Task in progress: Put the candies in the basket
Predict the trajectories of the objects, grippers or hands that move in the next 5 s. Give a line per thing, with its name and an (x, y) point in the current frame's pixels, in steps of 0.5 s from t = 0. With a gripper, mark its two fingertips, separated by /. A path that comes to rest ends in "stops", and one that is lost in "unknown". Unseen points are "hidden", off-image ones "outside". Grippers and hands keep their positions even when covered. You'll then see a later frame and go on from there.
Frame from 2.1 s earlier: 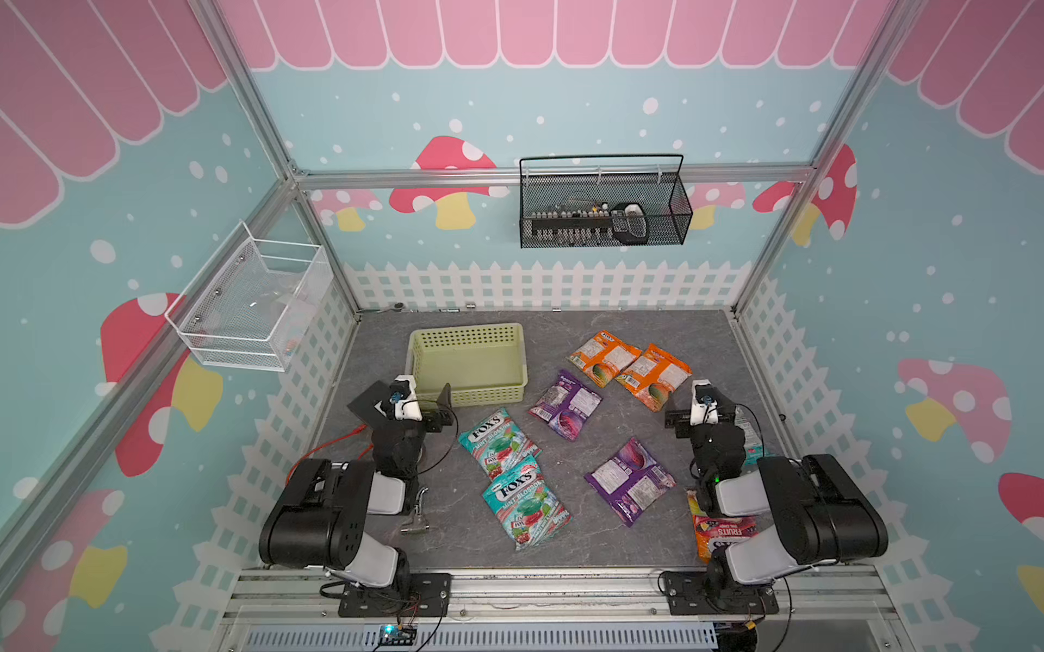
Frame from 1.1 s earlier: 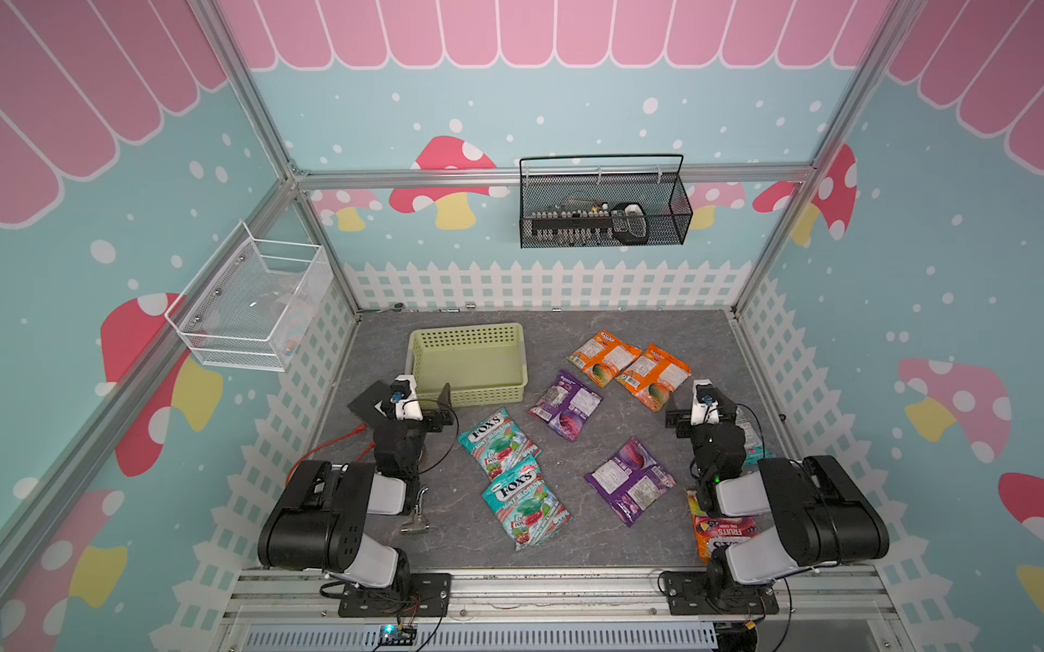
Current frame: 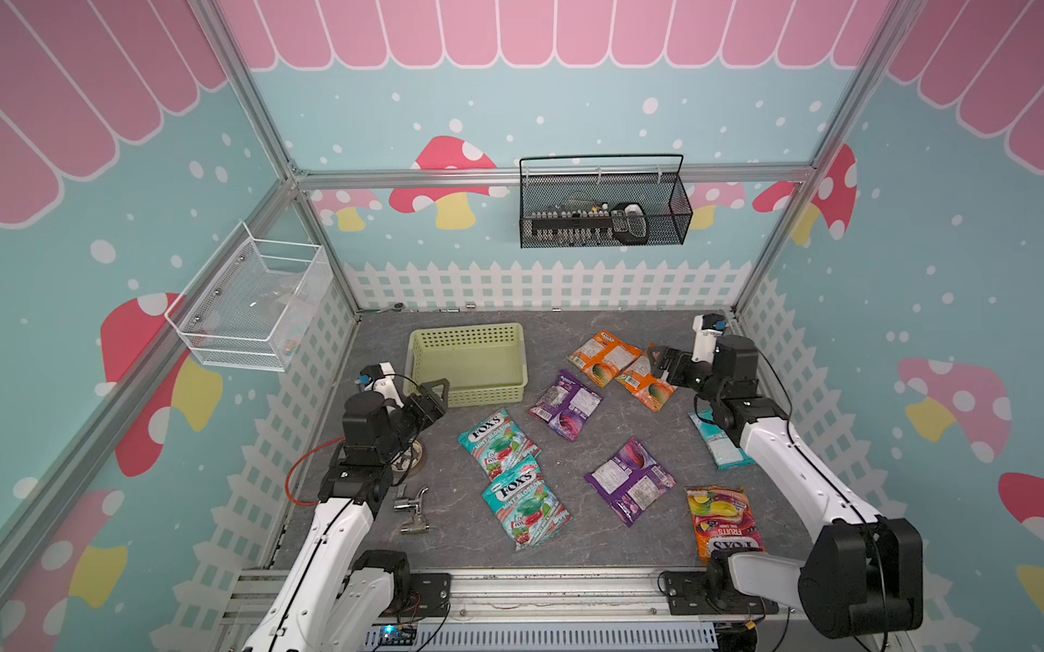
teal Fox's candy bag: (498, 443) (498, 443) (498, 443) (499, 442) (498, 442) (500, 390) (483, 351) (487, 351) (499, 362) stops
robot's left gripper: (423, 398)/(447, 383) (465, 450)/(481, 439) (467, 459)/(480, 447) (479, 457)/(488, 446) (483, 441)/(484, 440) (489, 386)/(490, 385) (467, 337)/(469, 337) (480, 331)/(482, 331) (476, 359)/(481, 357) (483, 354)/(488, 353) (467, 355)/(483, 349)
robot's right gripper: (649, 350)/(684, 357) (572, 408)/(596, 401) (526, 434)/(543, 425) (519, 442)/(535, 434) (515, 443)/(533, 434) (521, 405)/(548, 386) (548, 409)/(582, 388) (553, 403)/(587, 382) (552, 404)/(587, 383) (550, 407)/(584, 387) (548, 411)/(582, 391)

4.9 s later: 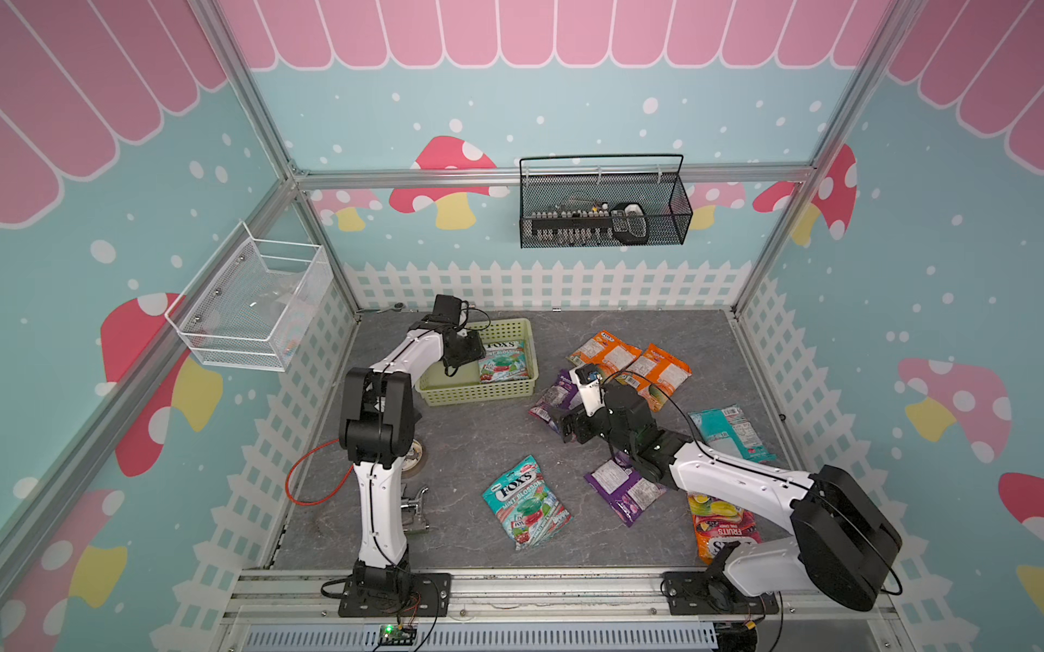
teal Fox's candy bag: (525, 502) (525, 502) (525, 502) (526, 501) (527, 500) (529, 494) (531, 484) (529, 416) (491, 357) (458, 350) (458, 363)
robot's left gripper: (470, 356)/(485, 351) (467, 379)/(486, 371) (481, 463)/(497, 456) (480, 499)/(501, 488) (490, 506)/(505, 494) (498, 496)/(507, 487) (511, 472)/(513, 471) (517, 399)/(519, 398) (481, 338)/(483, 337) (451, 330)/(453, 329) (450, 345)/(453, 344)
robot's right gripper: (549, 410)/(583, 390) (536, 431)/(557, 415) (539, 483)/(552, 472) (539, 492)/(549, 484) (544, 488)/(545, 486) (542, 487)/(545, 486) (541, 483)/(553, 475) (546, 416)/(580, 396) (564, 427)/(600, 409) stops

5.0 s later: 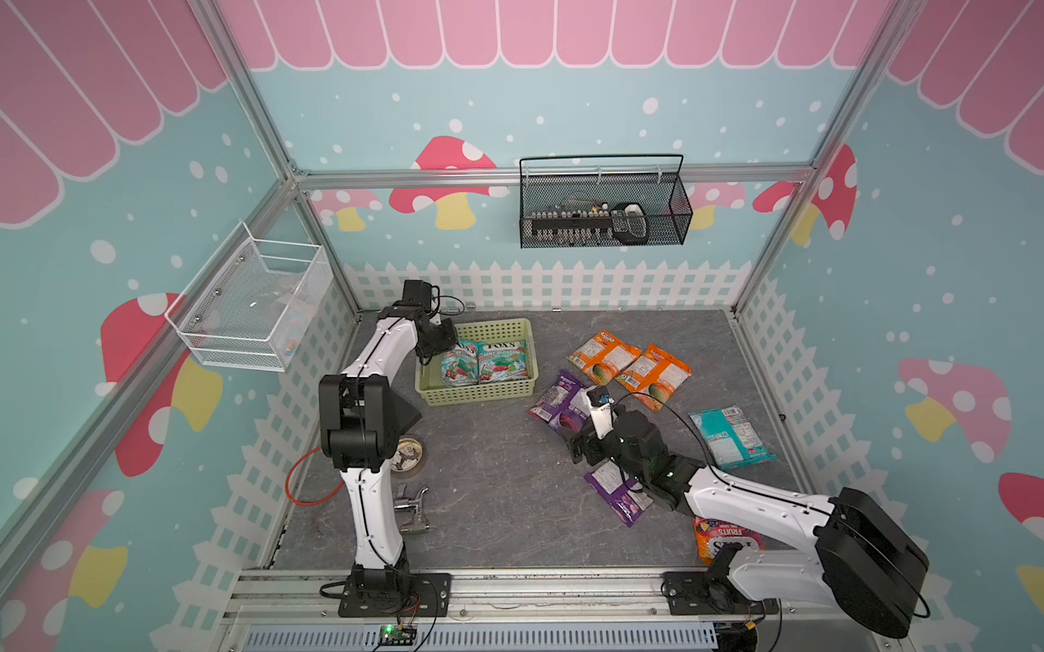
purple candy bag: (566, 404) (566, 404) (566, 404) (566, 404) (566, 404) (563, 403) (585, 399) (540, 359) (501, 355) stops
robot's left gripper: (450, 345)/(453, 344) (428, 345)/(446, 340) (426, 355)/(448, 346) (469, 410)/(486, 405) (475, 423)/(489, 419) (476, 423)/(490, 419) (475, 420)/(492, 414) (439, 400)/(457, 391) stops
robot's right gripper: (560, 429)/(595, 409) (560, 429)/(595, 409) (564, 424)/(600, 411) (588, 413)/(607, 416) (574, 412)/(590, 420) (579, 414)/(580, 415) (586, 394)/(587, 394) (539, 354)/(540, 354) (497, 340)/(497, 339) (501, 348)/(502, 348) (509, 339)/(510, 339)

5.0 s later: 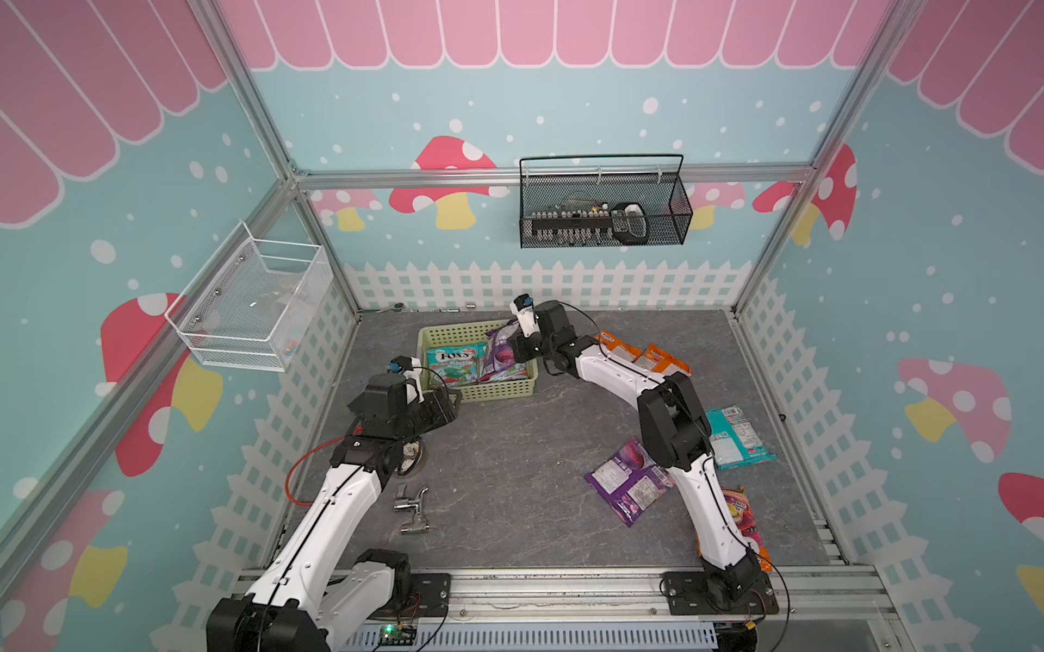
purple candy bag: (630, 481) (630, 481) (630, 481) (630, 481) (621, 476) (608, 469) (602, 463) (558, 409) (524, 383) (490, 357) (474, 356)
robot's left gripper: (441, 402)/(460, 394) (441, 402)/(461, 394) (496, 418)/(510, 415) (561, 452)/(575, 454) (587, 458)/(602, 460) (586, 460)/(595, 460) (583, 452)/(584, 452) (557, 402)/(558, 402) (502, 341)/(503, 340) (473, 344)/(475, 343) (455, 354)/(456, 354)
robot's right gripper: (509, 339)/(510, 339) (515, 344)/(532, 338) (566, 383)/(596, 384) (623, 453)/(661, 472) (627, 477)/(662, 502) (607, 461)/(637, 475) (609, 456)/(643, 465) (596, 386)/(636, 387) (597, 401)/(636, 399) stops

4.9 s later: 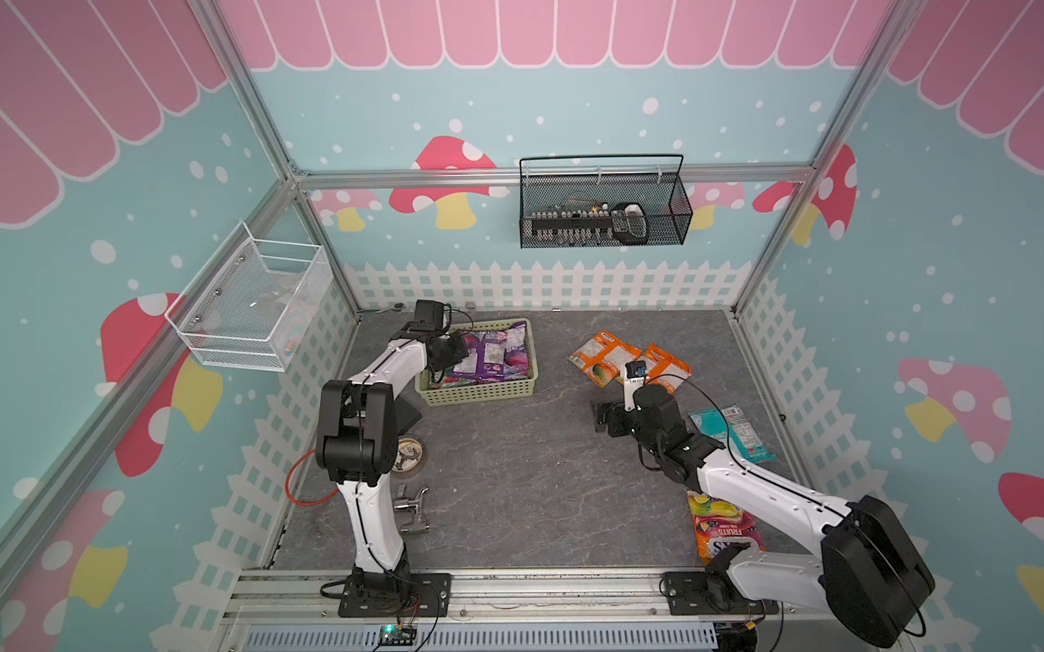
orange Fox's fruits candy bag: (723, 523) (723, 523) (723, 523) (723, 523) (723, 523) (723, 523) (697, 509) (655, 484) (651, 481) stops
robot's left gripper: (459, 354)/(461, 353) (443, 355)/(444, 355) (431, 353)/(445, 349) (441, 351)/(460, 344) (491, 392)/(515, 387) (565, 447)/(582, 446) (605, 468)/(619, 469) (608, 467)/(621, 467) (605, 480)/(621, 477) (615, 491)/(630, 487) (616, 483)/(631, 478)
robot's right gripper: (592, 401)/(629, 396) (591, 401)/(627, 396) (590, 402)/(627, 397) (601, 402)/(640, 404) (658, 458)/(697, 486) (700, 473)/(734, 510) (683, 485)/(713, 516) (622, 449)/(645, 473) (643, 427)/(672, 438) (643, 456)/(673, 468) (635, 458)/(661, 469)

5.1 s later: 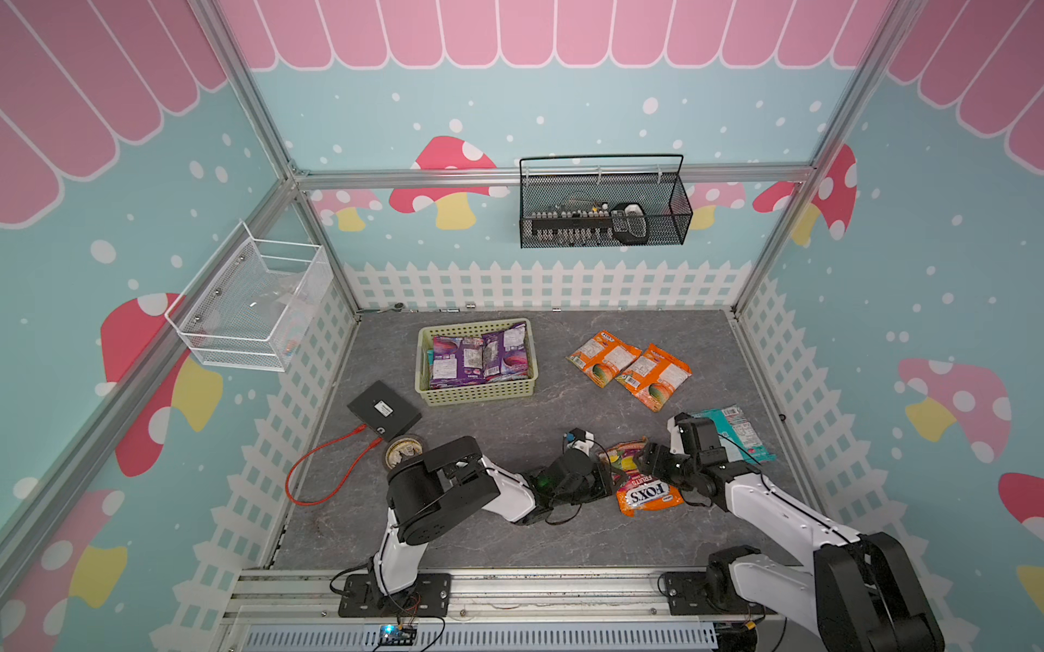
orange Fox's fruits candy bag: (643, 478) (638, 473) (624, 439) (565, 380) (517, 345) (505, 347) stops
robot's left gripper: (615, 481)/(626, 477) (617, 470)/(618, 470) (612, 437)/(615, 437) (556, 365)/(558, 365) (502, 330)/(505, 329) (483, 350)/(485, 350) (483, 346)/(485, 346) (485, 344)/(487, 344) (486, 347)/(488, 347) (477, 338)/(493, 337) (458, 333)/(479, 330)
robot's right gripper: (634, 459)/(660, 469) (637, 456)/(664, 467) (642, 388)/(678, 399) (623, 404)/(657, 410) (613, 406)/(649, 408) (611, 406)/(648, 407) (610, 405)/(647, 405) (609, 405)/(646, 405) (610, 405)/(647, 405) (623, 402)/(662, 408) (685, 393)/(722, 414)

